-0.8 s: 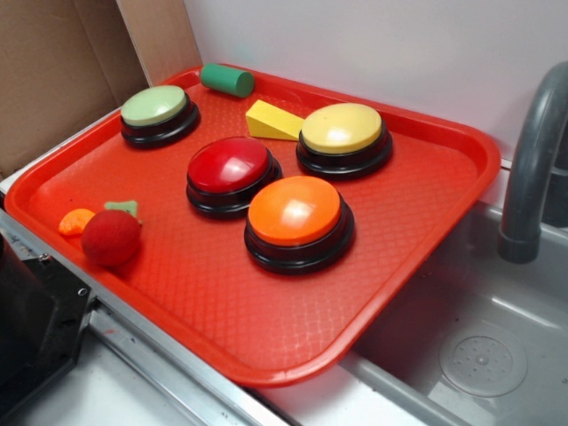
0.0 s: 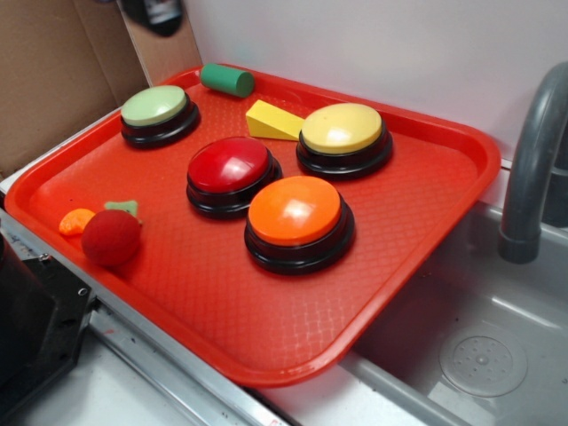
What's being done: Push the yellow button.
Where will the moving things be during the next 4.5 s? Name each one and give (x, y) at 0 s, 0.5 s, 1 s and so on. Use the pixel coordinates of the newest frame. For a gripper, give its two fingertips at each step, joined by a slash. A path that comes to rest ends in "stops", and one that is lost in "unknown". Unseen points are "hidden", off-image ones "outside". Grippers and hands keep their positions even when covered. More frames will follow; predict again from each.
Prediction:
robot's right gripper: (109, 5)/(154, 29) outside/(248, 31) (207, 56)/(257, 73) (264, 79)/(315, 100) (310, 104)/(359, 129) (320, 115)/(367, 138) (294, 80)/(338, 106) (251, 53)/(297, 79) (190, 39)/(238, 56) (143, 28)/(194, 41)

